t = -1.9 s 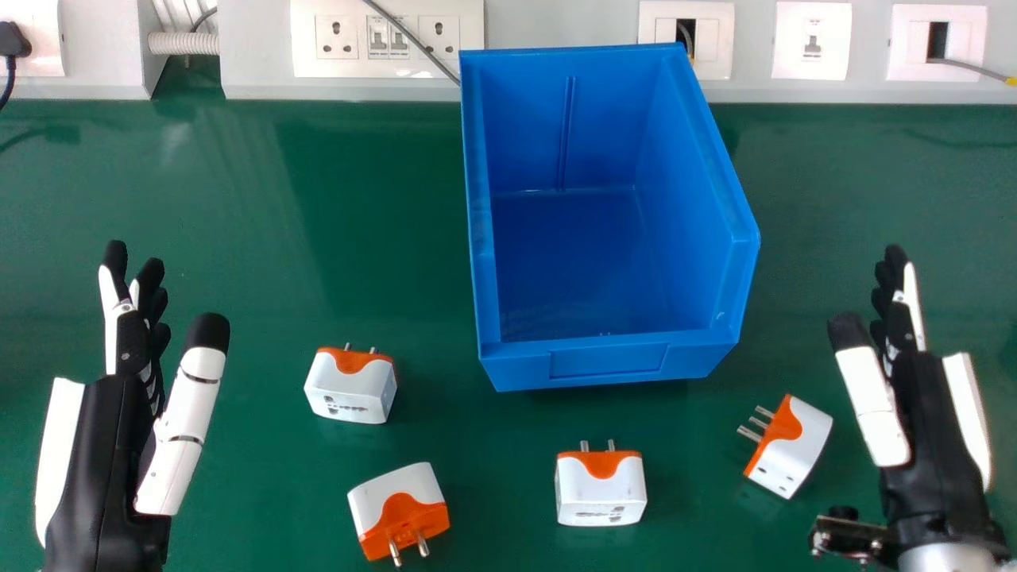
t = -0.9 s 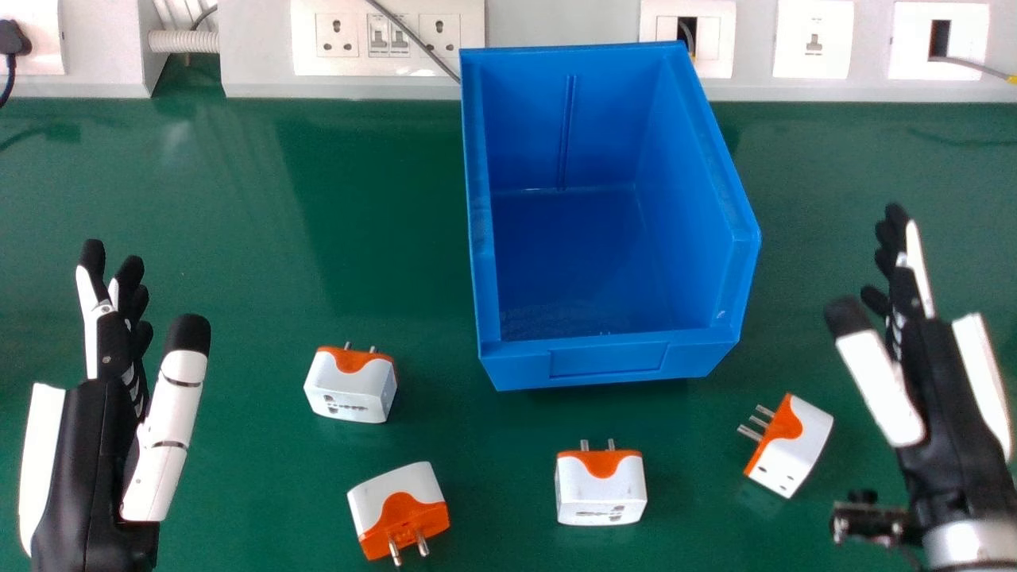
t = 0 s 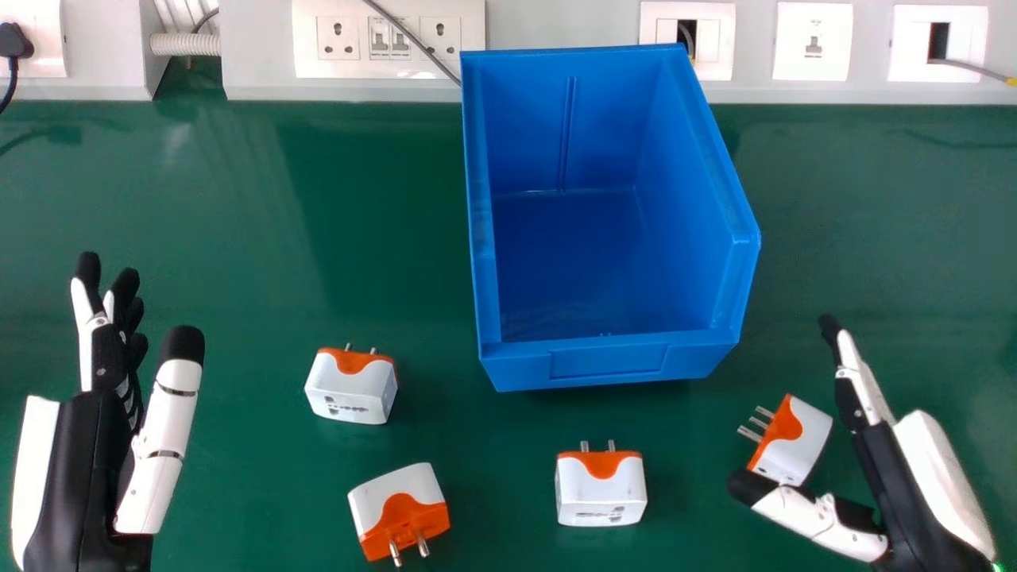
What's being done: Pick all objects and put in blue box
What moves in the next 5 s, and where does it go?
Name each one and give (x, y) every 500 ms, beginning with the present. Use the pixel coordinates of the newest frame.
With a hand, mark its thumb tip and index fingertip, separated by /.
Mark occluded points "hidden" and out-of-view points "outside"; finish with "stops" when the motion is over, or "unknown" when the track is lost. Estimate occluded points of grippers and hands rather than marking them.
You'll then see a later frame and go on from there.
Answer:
white and orange plug adapter: (785, 445) (785, 445) (785, 445) (783, 443) (780, 441) (776, 439) (774, 439) (777, 439) (785, 436) (793, 433) (748, 380)
left robot hand: (184, 334)/(89, 259) (181, 332)/(83, 259) (180, 321)/(83, 245) (178, 315)/(78, 238) (175, 310)/(73, 231) (172, 308)/(70, 227) (174, 307)/(70, 226) (178, 305)/(70, 224) (190, 304)/(73, 221) stops
right robot hand: (737, 481)/(828, 323) (725, 499)/(810, 331) (739, 494)/(823, 337) (737, 494)/(816, 339) (734, 496)/(804, 342) (729, 499)/(783, 347) (727, 501)/(765, 360) (728, 494)/(755, 383) (734, 482)/(759, 394) (732, 482)/(763, 390) (677, 440)/(710, 333)

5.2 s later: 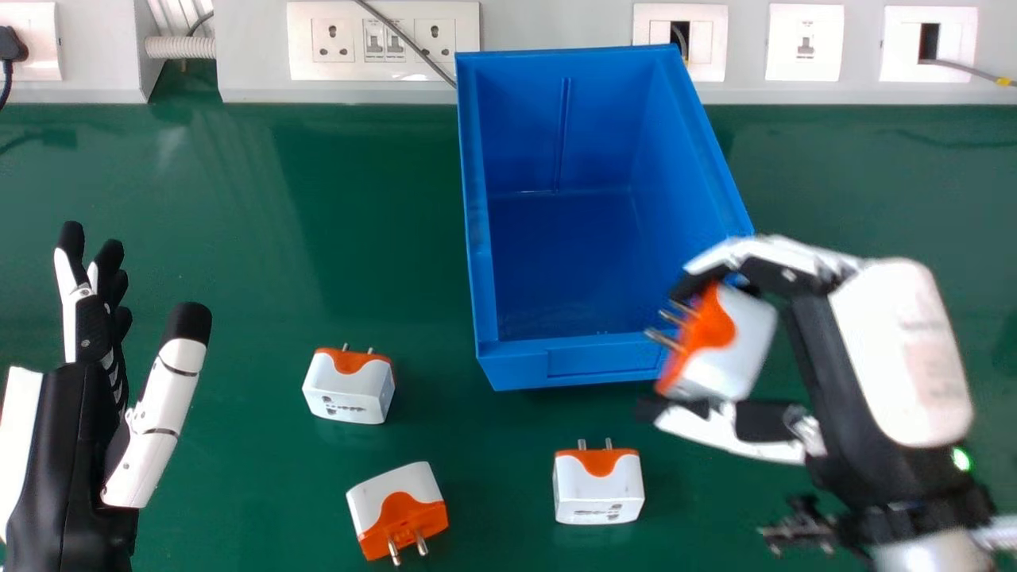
white and orange plug adapter: (717, 345) (588, 227) (550, 156) (556, 170) (575, 213) (597, 264) (607, 278) stops
left robot hand: (192, 310)/(73, 229) (205, 308)/(83, 227) (211, 305)/(91, 222) (213, 307)/(89, 224) (207, 313)/(81, 232) (203, 313)/(83, 234) (210, 312)/(85, 231) (214, 311)/(92, 229) stops
right robot hand: (644, 410)/(675, 297) (521, 297)/(545, 180) (508, 214)/(521, 124) (521, 227)/(532, 145) (540, 265)/(553, 184) (526, 243)/(539, 75) (519, 219)/(560, 12) (562, 329)/(612, 107) (594, 493)/(619, 271) (630, 570)/(591, 382) (600, 570)/(570, 416)

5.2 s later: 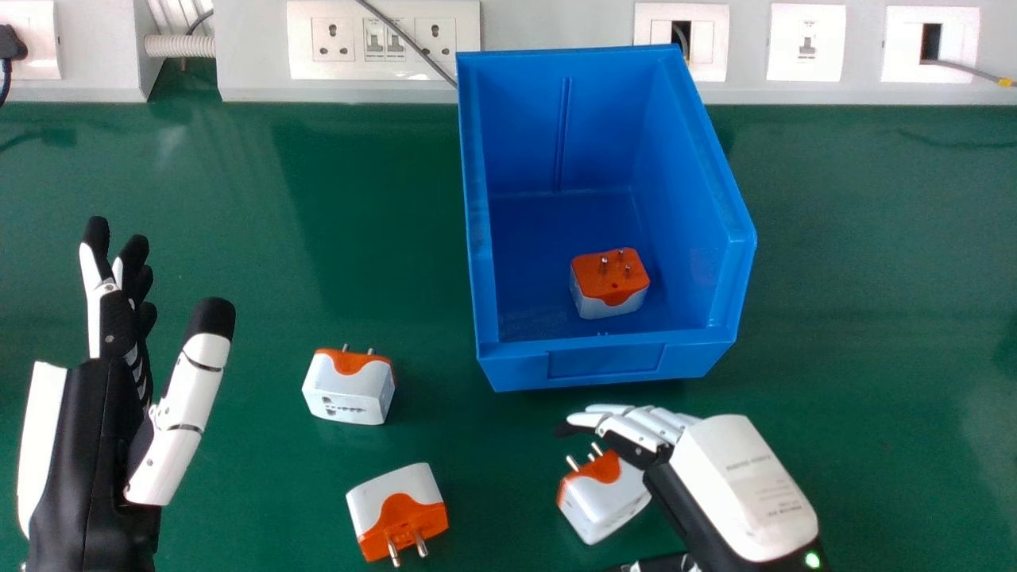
white and orange plug adapter: (604, 496) (609, 495) (608, 496) (604, 495) (600, 493) (609, 499) (619, 500) (632, 517) (651, 431) (614, 297) (570, 180)
left robot hand: (216, 305)/(97, 224) (215, 302)/(96, 219) (214, 300)/(93, 216) (214, 296)/(89, 212) (212, 290)/(88, 206) (212, 284)/(88, 198) (211, 281)/(86, 194) (216, 284)/(87, 195) (222, 284)/(91, 194) stops
right robot hand: (588, 570)/(561, 429) (574, 562)/(567, 407) (580, 566)/(574, 420) (578, 570)/(575, 430) (570, 565)/(568, 438) (566, 560)/(572, 457) (566, 555)/(580, 462) (575, 567)/(593, 473) (578, 488)/(606, 375) (543, 354)/(573, 247) (510, 233)/(536, 141)

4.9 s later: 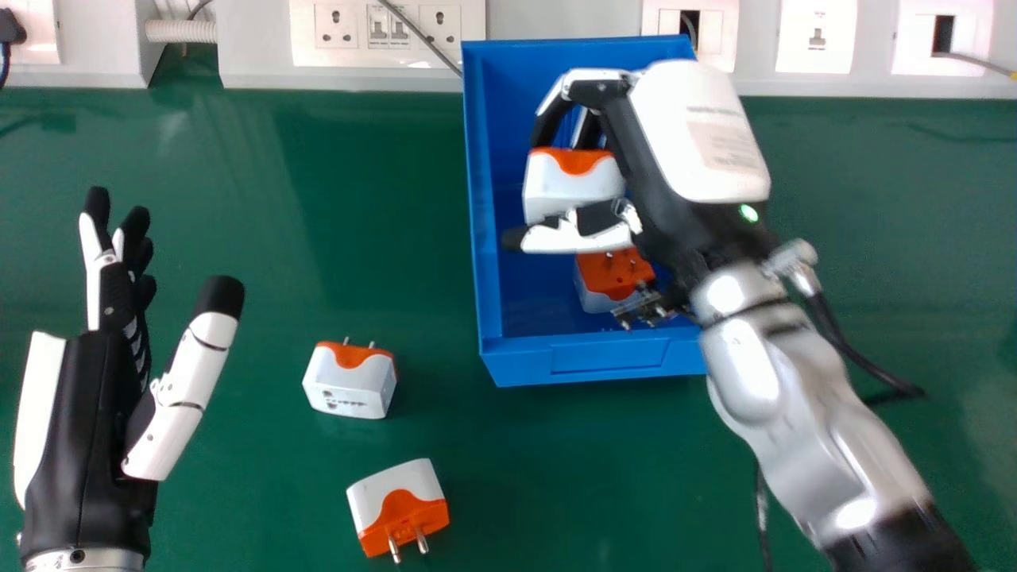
white and orange plug adapter: (574, 186) (550, 170) (540, 191) (553, 217) stops
left robot hand: (226, 284)/(99, 194) (226, 289)/(97, 199) (224, 290)/(93, 202) (227, 288)/(96, 201) (226, 291)/(99, 206) (213, 300)/(94, 218) (211, 305)/(92, 222) (209, 307)/(87, 224) (201, 308)/(79, 228) (194, 310)/(70, 231) (194, 309)/(68, 231)
right robot hand: (507, 240)/(537, 145) (515, 228)/(527, 118) (516, 241)/(523, 69) (529, 253)/(554, 36) (550, 308)/(591, 67) (512, 486)/(523, 220) (489, 568)/(407, 355) (478, 570)/(352, 415) (467, 570)/(344, 444) (455, 570)/(335, 474) (450, 570)/(335, 475)

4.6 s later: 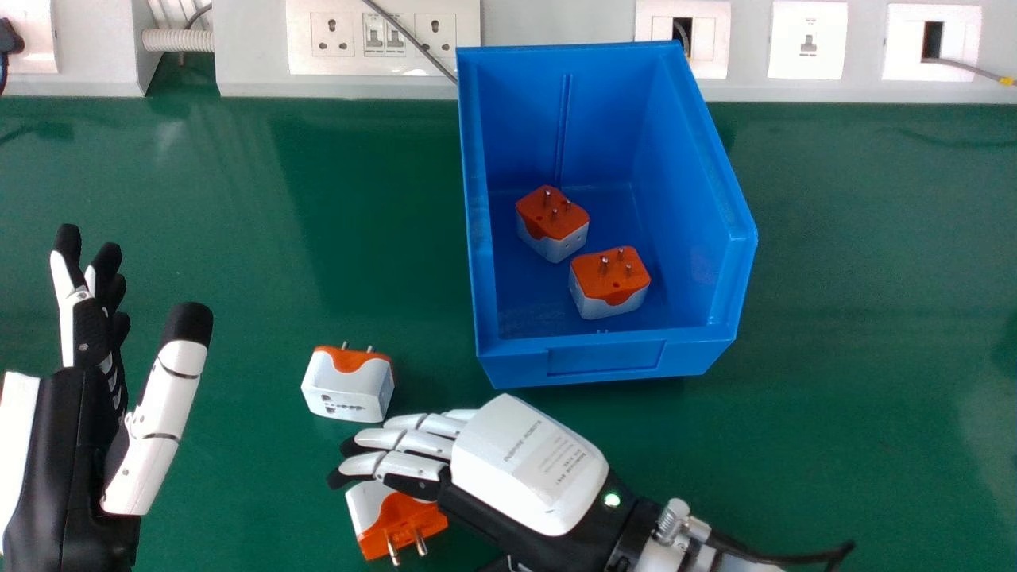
white and orange plug adapter: (397, 510) (397, 510) (394, 507) (416, 523) (423, 527) (437, 527) (443, 526) (475, 526) (523, 430) (550, 259) (560, 198)
left robot hand: (192, 310)/(68, 232) (194, 308)/(68, 230) (194, 305)/(67, 226) (192, 307)/(64, 229) (188, 305)/(59, 226) (186, 304)/(56, 222) (186, 302)/(49, 216) (189, 298)/(49, 213) (195, 295)/(58, 211) stops
right robot hand: (453, 570)/(334, 480) (450, 570)/(335, 474) (442, 570)/(350, 480) (439, 570)/(359, 475) (433, 570)/(369, 497) (427, 570)/(383, 508) (432, 569)/(391, 504) (445, 570)/(413, 492) (466, 487)/(461, 382) (481, 317)/(495, 208) (498, 249)/(512, 153)

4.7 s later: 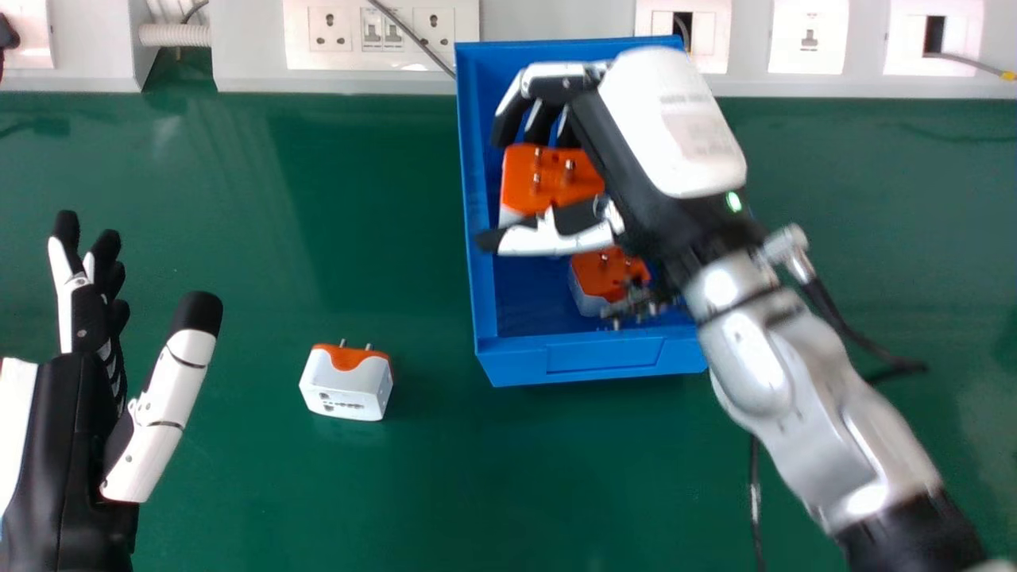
white and orange plug adapter: (551, 188) (565, 205) (579, 223) (585, 250) (589, 266) stops
left robot hand: (203, 299)/(67, 218) (193, 300)/(57, 217) (184, 301)/(48, 216) (187, 302)/(54, 218) (191, 306)/(61, 227) (189, 310)/(63, 234) (186, 312)/(66, 237) (183, 314)/(68, 239) (164, 313)/(53, 235) stops
right robot hand: (483, 241)/(501, 138) (508, 254)/(520, 163) (533, 267)/(539, 189) (516, 248)/(528, 147) (499, 214)/(543, 45) (463, 279)/(488, 81) (401, 407)/(366, 215) (338, 535)/(244, 350) (291, 532)/(208, 347) (312, 508)/(242, 341) (337, 458)/(243, 321)

